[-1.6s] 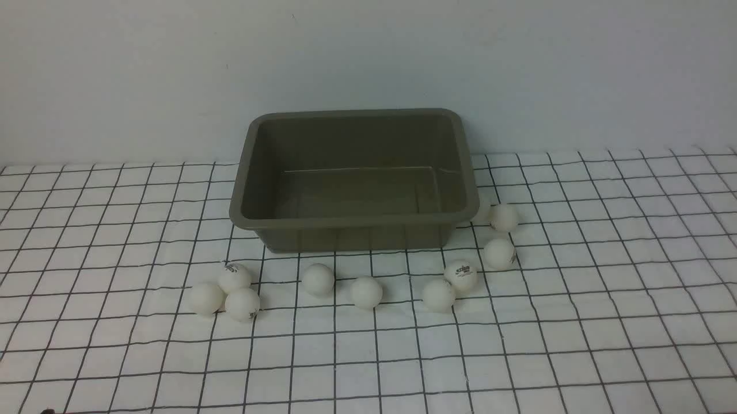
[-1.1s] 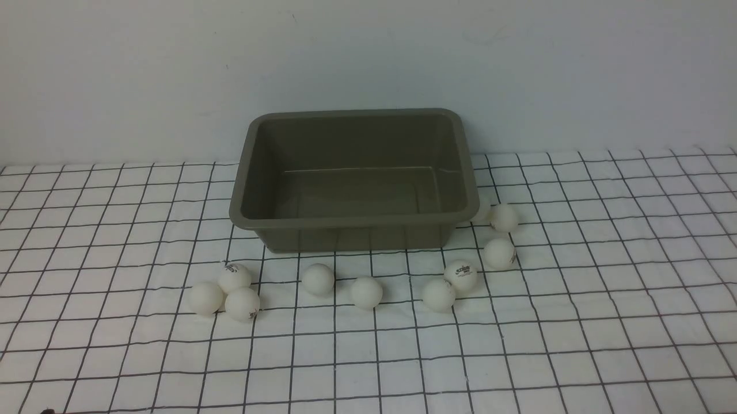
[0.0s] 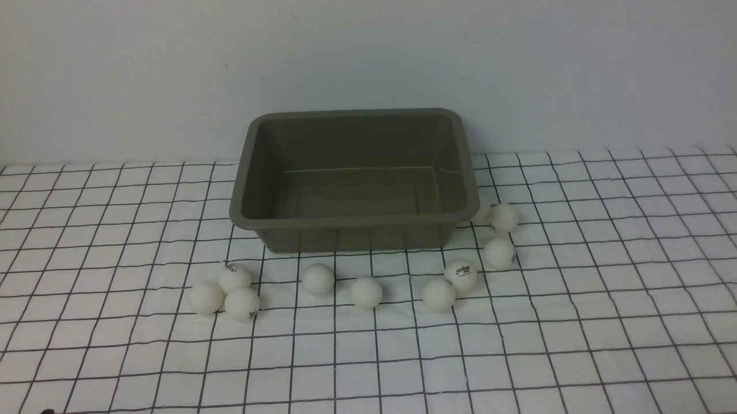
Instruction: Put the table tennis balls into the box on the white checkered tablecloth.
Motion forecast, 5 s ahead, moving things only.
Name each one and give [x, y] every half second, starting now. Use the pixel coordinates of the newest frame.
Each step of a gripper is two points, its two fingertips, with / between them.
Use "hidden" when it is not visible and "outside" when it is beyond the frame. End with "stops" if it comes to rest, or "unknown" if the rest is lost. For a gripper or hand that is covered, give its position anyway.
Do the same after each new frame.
robot's left gripper: outside outside outside outside outside/[54, 412] outside/[30, 358] [17, 367]/[66, 370] [17, 336]/[72, 354] [54, 315]/[103, 331] [58, 307]/[105, 325] [58, 307]/[106, 325]
robot's right gripper: outside outside outside outside outside outside outside outside [670, 289]/[689, 273] [585, 293]/[600, 278] [532, 244]/[551, 234]

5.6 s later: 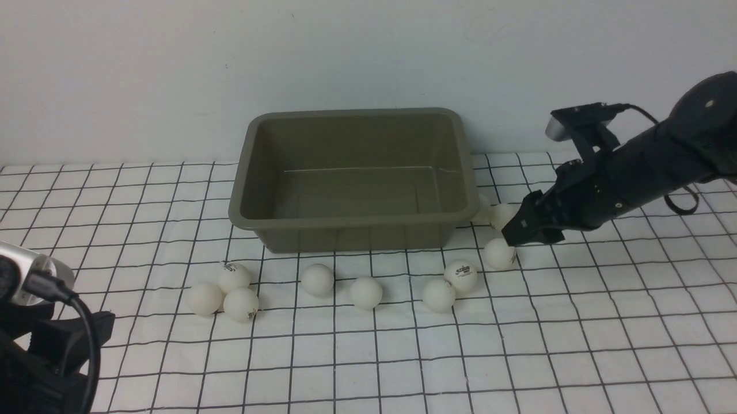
white table tennis ball: [499, 253] [499, 253] [499, 253] [499, 253] [499, 253] hidden hidden [423, 167] hidden hidden hidden
robot's right gripper: [505, 240]/[526, 231] [497, 250]/[520, 238] [493, 256]/[516, 246] [488, 248]/[511, 238] [486, 259]/[507, 250] [500, 246]/[520, 233] [439, 144]/[458, 134] [410, 163]/[433, 147] [523, 131]/[546, 110] [524, 197]/[541, 174] [507, 221]/[523, 198]

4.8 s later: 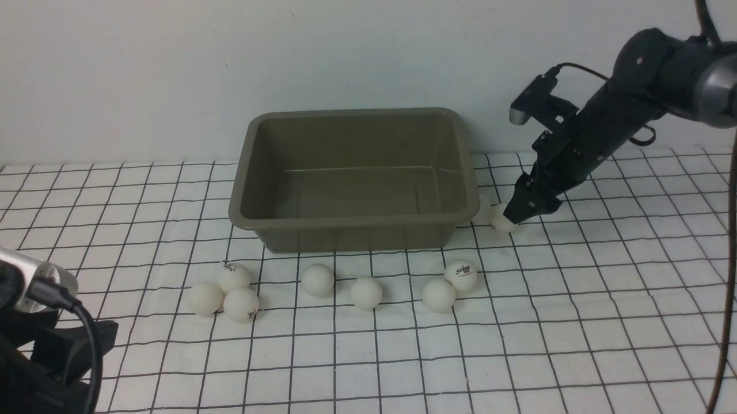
white table tennis ball: hidden hidden hidden hidden hidden [433, 213] [432, 207] [423, 189] [428, 185] [423, 191] [424, 195]
white table tennis ball: [504, 217] hidden hidden [450, 135] [437, 154] [420, 168] [424, 164] stops
robot's right gripper: [510, 216]/[525, 194] [498, 228]/[514, 207] [509, 228]/[521, 212] [460, 139]/[475, 125] [421, 150]/[436, 131] [499, 136]/[515, 115] [504, 180]/[512, 154] [486, 205]/[493, 183] [470, 210]/[478, 187] [470, 206]/[479, 187] [478, 202]/[486, 186]

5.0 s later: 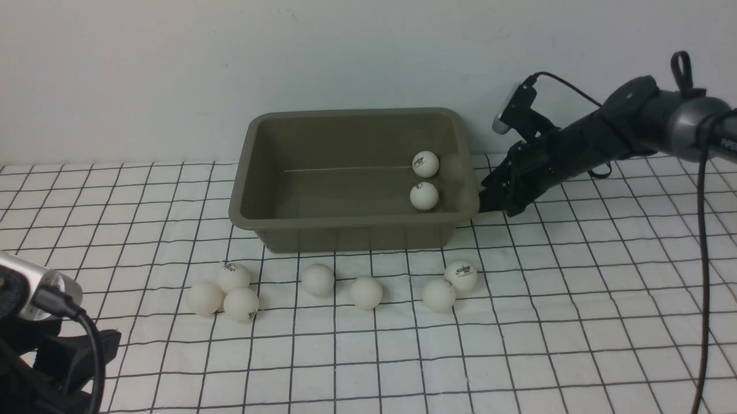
white table tennis ball: hidden [462, 147] [435, 196] [431, 207] stops
robot's right gripper: [478, 202]/[486, 186] [460, 151]/[468, 136] [424, 166]/[435, 146] [540, 106]/[553, 86] [582, 82]/[604, 66] [518, 170]/[544, 157] [483, 256]/[510, 243] [455, 270]/[481, 263] [446, 262]/[472, 257] [447, 266]/[473, 260] [451, 273]/[472, 268]

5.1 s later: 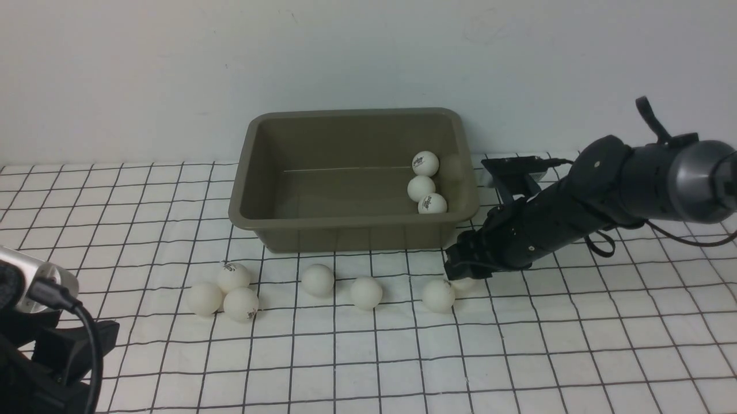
white table tennis ball: [461, 275] [469, 239] [423, 161] [393, 199] [383, 227] stops
robot's right gripper: [452, 272]/[472, 267] [533, 241]/[554, 233] [403, 167]/[421, 158] [398, 169]/[422, 153] [523, 108]/[552, 86] [505, 176]/[538, 154] [444, 271]/[477, 249] [430, 292]/[463, 276] [420, 292]/[452, 279] [418, 297]/[445, 287] [457, 297]/[480, 284]

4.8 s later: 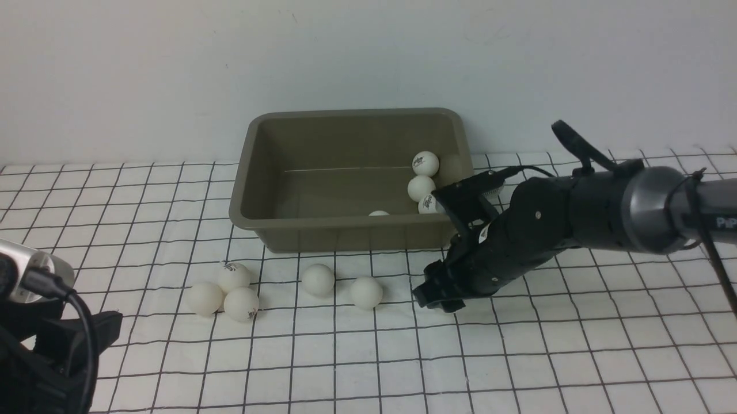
white table tennis ball: hidden hidden hidden [410, 215] hidden [386, 225] [384, 225] [381, 224] [380, 224] hidden hidden
robot's right gripper: [431, 299]/[454, 288] [466, 211]/[491, 196] [396, 179]/[418, 166] [386, 181]/[415, 162] [415, 117]/[448, 88] [443, 182]/[475, 154] [377, 281]/[409, 249] [358, 277]/[394, 255] [351, 284]/[388, 267] [350, 298]/[386, 282] [368, 295]/[391, 281]

